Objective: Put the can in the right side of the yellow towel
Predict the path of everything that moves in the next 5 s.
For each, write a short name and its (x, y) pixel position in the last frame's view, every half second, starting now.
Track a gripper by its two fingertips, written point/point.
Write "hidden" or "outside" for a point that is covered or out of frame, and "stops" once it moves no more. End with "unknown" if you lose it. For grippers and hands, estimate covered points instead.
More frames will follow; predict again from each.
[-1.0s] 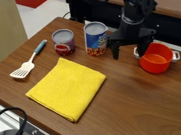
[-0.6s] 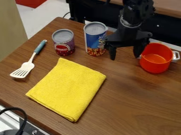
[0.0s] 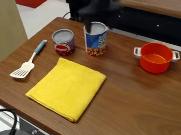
blue alphabet soup can: (96, 39) (96, 39) (96, 39) (96, 39) (96, 39) (96, 41) (101, 47) (109, 56) (118, 66) (131, 78) (147, 89)
black robot gripper: (88, 33)/(110, 29) (88, 23)/(108, 20) (85, 23)/(104, 20) (82, 22)/(100, 19) (82, 26)/(100, 22) (82, 33)/(100, 28) (87, 39)/(105, 34) (94, 49)/(113, 43) (102, 60)/(121, 54) (114, 71)/(134, 64) (129, 82)/(150, 76)

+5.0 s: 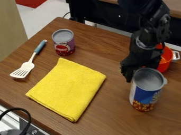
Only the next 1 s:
blue alphabet soup can: (147, 89) (153, 95) (154, 96)
black robot gripper: (129, 82)/(150, 76) (135, 88)/(157, 81) (130, 72)/(152, 64)

